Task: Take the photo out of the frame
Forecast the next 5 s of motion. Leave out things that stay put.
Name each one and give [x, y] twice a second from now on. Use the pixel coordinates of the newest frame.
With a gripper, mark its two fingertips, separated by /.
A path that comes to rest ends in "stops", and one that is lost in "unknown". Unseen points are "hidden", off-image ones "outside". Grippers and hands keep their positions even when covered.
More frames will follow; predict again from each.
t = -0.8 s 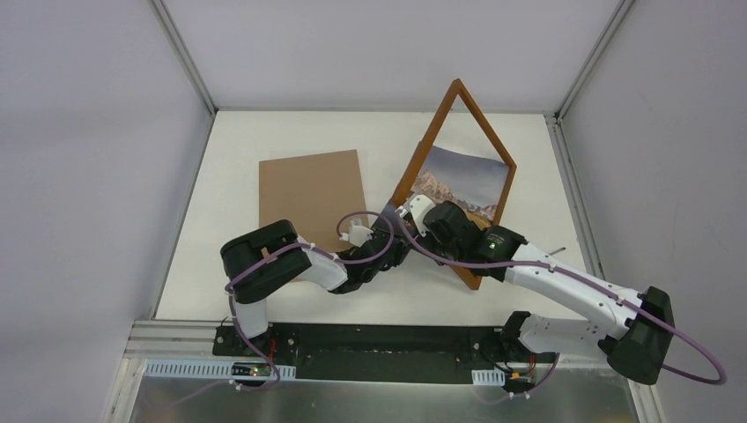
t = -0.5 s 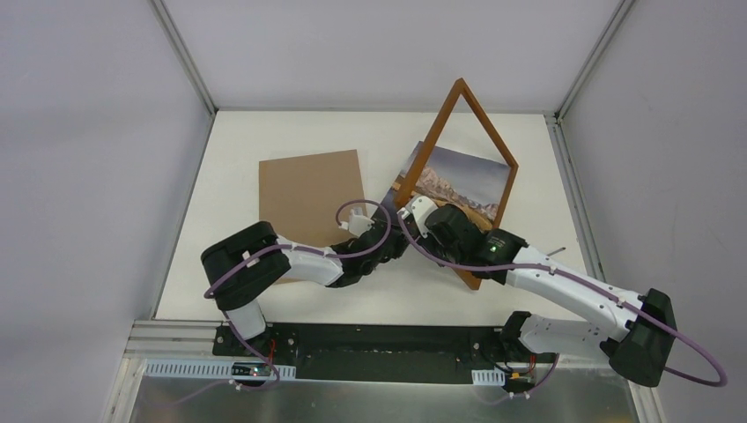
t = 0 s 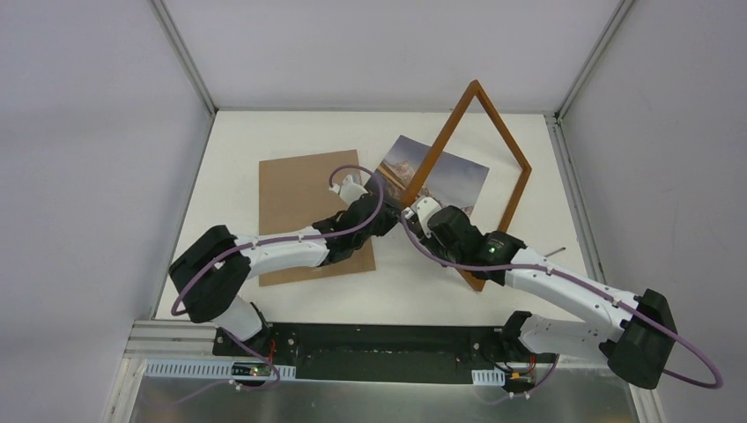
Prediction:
wooden picture frame: [472, 186] [470, 186] [465, 194] [464, 197] [462, 198] [460, 199] [456, 198] [450, 197] [451, 194] [445, 191] [445, 190]
mountain landscape photo: [419, 195] [378, 191] [331, 197] [324, 203] [317, 208] [310, 212] stops
robot's left gripper: [401, 210]/[402, 210] [353, 204]/[353, 204] [305, 220]/[306, 219] [291, 232]/[291, 231] [290, 243]/[291, 241] [289, 268]/[297, 249] [292, 254]/[307, 238] [284, 248]/[303, 234] [280, 250]/[299, 237] [272, 252]/[292, 240] [266, 239]/[289, 230]
robot's right gripper: [435, 248]/[442, 241] [433, 245]/[439, 238] [427, 252]/[432, 245] [426, 252]/[431, 246] [411, 225]/[417, 220] [413, 241]/[418, 236] [428, 273]/[430, 265] [441, 277]/[442, 269] [441, 264]/[442, 256] [441, 257]/[444, 232] [422, 256]/[441, 225]

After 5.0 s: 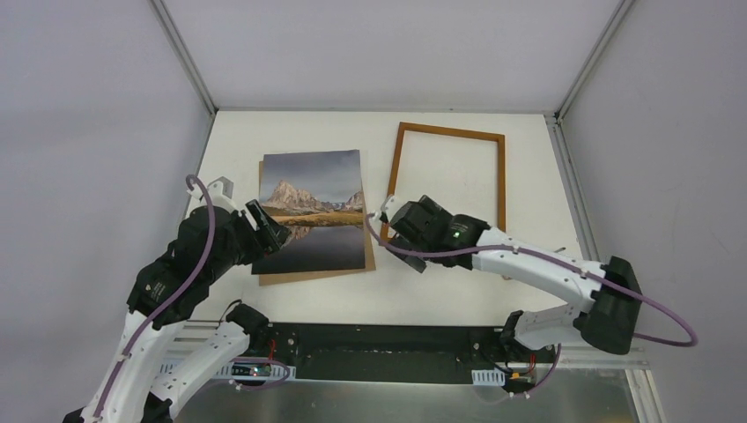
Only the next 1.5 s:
robot's left gripper: [266, 237]/[288, 228] [241, 208]/[266, 196] [194, 190]/[217, 175] [193, 190]/[216, 174]
robot's right gripper: [418, 252]/[441, 223] [451, 197]/[495, 194] [525, 174]/[567, 184] [529, 182]/[568, 192]

